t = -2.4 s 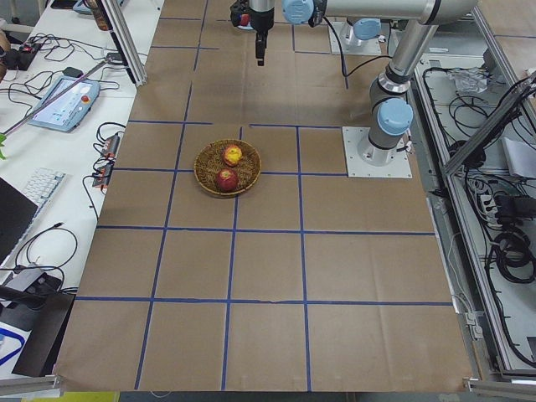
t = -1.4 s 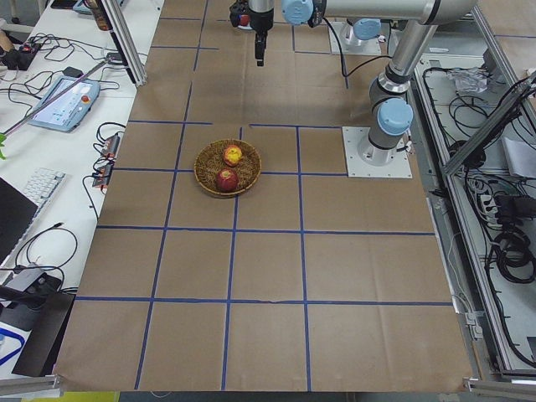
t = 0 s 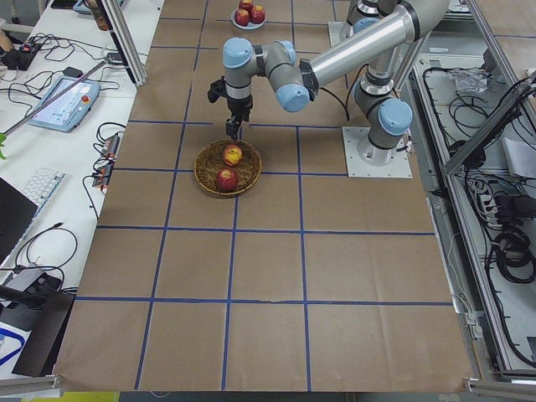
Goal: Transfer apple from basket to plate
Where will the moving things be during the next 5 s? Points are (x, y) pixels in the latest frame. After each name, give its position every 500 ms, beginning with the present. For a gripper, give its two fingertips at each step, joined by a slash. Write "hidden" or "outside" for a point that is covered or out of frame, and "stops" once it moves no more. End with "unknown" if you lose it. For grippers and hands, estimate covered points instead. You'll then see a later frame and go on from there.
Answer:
yellow-red apple: (233, 155) (233, 155) (233, 155) (233, 155) (233, 155) (230, 149) (230, 120) (230, 90) (232, 76) (235, 76) (238, 76)
robot's left gripper: (236, 135)/(247, 118) (230, 152)/(241, 136) (231, 158)/(242, 142) (231, 164)/(242, 147) (230, 167)/(240, 153) (230, 161)/(237, 151) (229, 126)/(235, 116) (231, 87)/(234, 78) (236, 77)/(238, 70) (237, 82)/(240, 75) (239, 85)/(241, 77)

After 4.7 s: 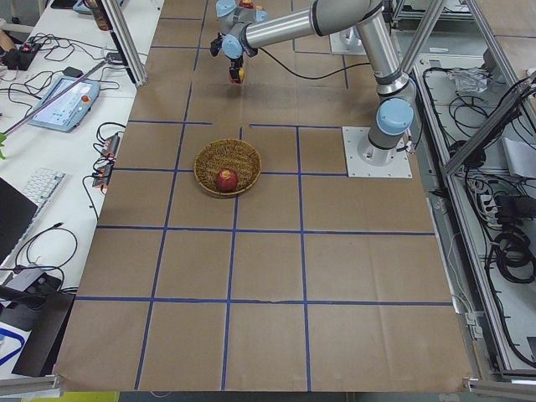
robot's left gripper: (238, 83)/(240, 76) (240, 85)/(242, 78) (241, 85)/(243, 77) (239, 84)/(242, 75) (231, 70)/(235, 57) (234, 58)/(238, 43) (236, 52)/(241, 36) stops
robot's right gripper: outside outside outside outside outside outside (253, 1)/outside (244, 33)/(247, 21) (237, 62)/(240, 50) (236, 80)/(238, 68) (241, 87)/(243, 74)

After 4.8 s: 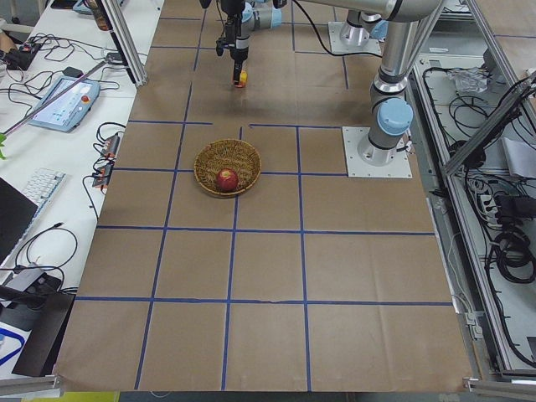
yellow-red apple: (240, 79) (236, 71) (232, 63) (229, 57) hidden hidden hidden hidden hidden hidden (249, 4)
robot's right gripper: (239, 86)/(241, 73) (240, 86)/(243, 74) (237, 83)/(239, 74) (229, 63)/(231, 55) (231, 22)/(231, 14) outside (248, 0)/outside (248, 4)/outside (248, 7)/(247, 0) (248, 5)/outside outside

